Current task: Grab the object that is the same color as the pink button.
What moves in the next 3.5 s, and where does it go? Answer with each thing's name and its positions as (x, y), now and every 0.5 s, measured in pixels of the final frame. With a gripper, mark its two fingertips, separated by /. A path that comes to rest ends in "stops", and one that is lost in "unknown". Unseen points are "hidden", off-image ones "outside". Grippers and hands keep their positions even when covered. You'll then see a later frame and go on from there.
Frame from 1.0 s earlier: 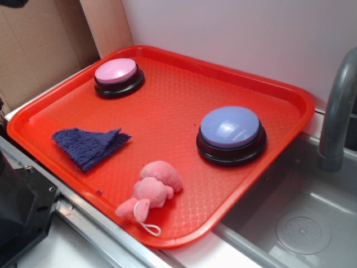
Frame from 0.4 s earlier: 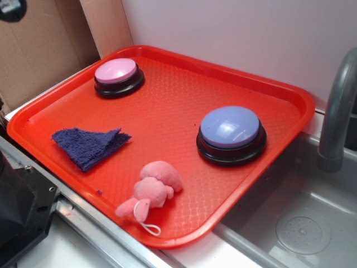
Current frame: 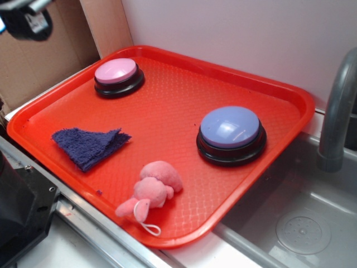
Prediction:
pink plush bunny: (153, 191) (153, 191) (153, 191) (153, 191) (157, 189) (161, 184) (144, 165) (101, 65)
robot's right gripper: (5, 35)/(39, 38) (34, 94)/(80, 95) (83, 160)/(134, 164) (125, 191)/(175, 195) (143, 192)/(189, 197) (157, 192)/(188, 196) (142, 169)/(168, 175) (99, 70)/(122, 71)

